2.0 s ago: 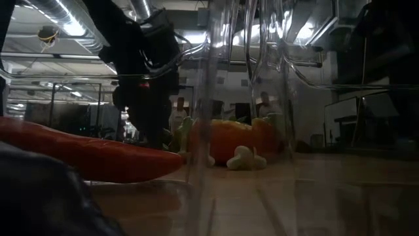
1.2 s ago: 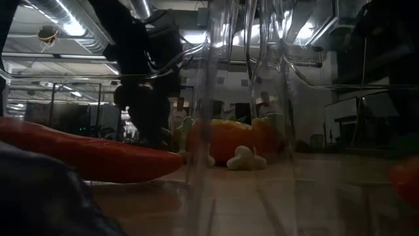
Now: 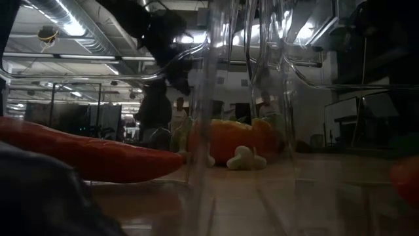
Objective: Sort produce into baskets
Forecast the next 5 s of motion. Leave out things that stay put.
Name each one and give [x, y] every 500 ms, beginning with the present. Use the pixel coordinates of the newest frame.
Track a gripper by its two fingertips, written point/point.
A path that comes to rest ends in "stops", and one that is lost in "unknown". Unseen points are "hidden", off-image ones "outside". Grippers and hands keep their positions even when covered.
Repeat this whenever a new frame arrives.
yellow lemon: hidden hidden hidden hidden hidden hidden hidden hidden [247, 119] [280, 79] [354, 39]
left gripper: [183, 94]/[189, 95] [181, 111]/[187, 113] stops
right gripper: outside [386, 56]/[406, 52] [325, 67]/[339, 64] [265, 87]/[277, 84] [219, 115]/[236, 114] [219, 128]/[247, 127] [221, 129]/[252, 128] [223, 124]/[252, 122] [226, 118]/[253, 115] [263, 77]/[297, 73] [329, 37]/[376, 28]

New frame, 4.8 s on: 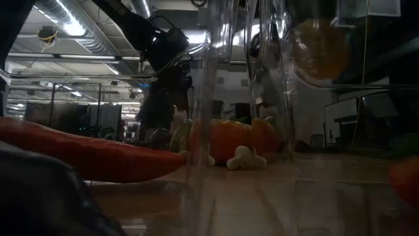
yellow lemon: [319, 50] [406, 23] [410, 37] [401, 127] [402, 144] [411, 146] stops
left gripper: [181, 111]/[187, 113] [181, 111]/[187, 113] [181, 111]/[187, 113] [181, 111]/[187, 113] [181, 111]/[187, 113] [181, 114]/[187, 116] [177, 122]/[183, 124] [166, 134]/[173, 135] [164, 142]/[172, 143] [163, 148]/[171, 148] [162, 149]/[171, 149]
right gripper: [291, 46]/[347, 39] [386, 23]/[418, 10] [392, 35]/[418, 20] [393, 45]/[418, 29] [390, 43]/[418, 29] [365, 54]/[409, 38] [319, 73]/[367, 51] [266, 77]/[312, 74] [253, 88]/[288, 84] [247, 92]/[278, 88] [247, 92]/[278, 88]

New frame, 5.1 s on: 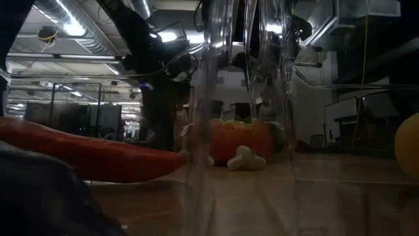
left gripper: [162, 149]/[171, 149] [178, 119]/[185, 121] [180, 111]/[186, 112] stops
right gripper: [247, 92]/[278, 88] [247, 92]/[278, 88] [246, 93]/[276, 89] [235, 91]/[255, 90] [223, 99]/[236, 101] [221, 120]/[241, 122] [222, 134]/[248, 134] [223, 138]/[249, 138] [223, 136]/[249, 136] [223, 122]/[251, 121] [235, 92]/[270, 89]

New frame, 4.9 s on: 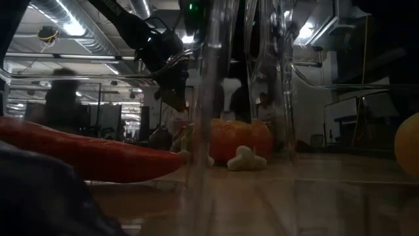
yellow lemon: [410, 146] [410, 146] [410, 146] [411, 144] [413, 141] stops
dark green avocado: [244, 102] [292, 56] [354, 28] [383, 46] [372, 88] [360, 130] [357, 149] stops
left gripper: [179, 111]/[185, 111] [179, 111]/[185, 111] [179, 111]/[185, 111] [179, 111]/[185, 111] [179, 111]/[185, 111] [179, 111]/[185, 111] [180, 111]/[185, 111] [180, 110]/[185, 110] [167, 110]/[171, 111] [161, 119]/[166, 120] [161, 129]/[166, 130]
right gripper: [223, 104]/[254, 101] [269, 59]/[313, 54] [326, 30]/[381, 24] [359, 27]/[416, 18] [364, 35]/[417, 21] [368, 42]/[418, 25] [336, 37]/[388, 9] [300, 21]/[352, 7] [296, 42]/[317, 35] [298, 72]/[311, 70] [291, 89]/[301, 86]

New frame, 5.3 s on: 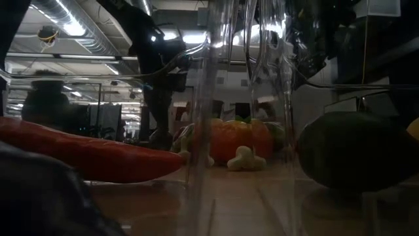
left gripper: [162, 136]/[167, 136] [162, 138]/[168, 137] [163, 139]/[169, 139] [163, 140]/[169, 139] [162, 133]/[168, 133] [160, 123]/[164, 123] [157, 117]/[160, 117] [151, 118]/[158, 118] [146, 124]/[160, 120] [146, 130]/[163, 120] [145, 132]/[165, 126]

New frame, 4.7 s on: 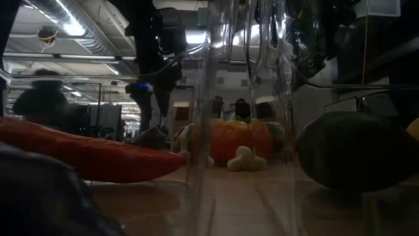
dark purple beet: [152, 140] [152, 140] [152, 140] [152, 140] [152, 138] [156, 118] [152, 60] [105, 9] [75, 9] [75, 19] [103, 131]
left gripper: [146, 130]/[165, 119] [144, 134]/[164, 130] [143, 139]/[161, 136] [143, 141]/[161, 138] [144, 140]/[161, 138] [147, 120]/[164, 118] [153, 76]/[173, 74] outside outside outside outside

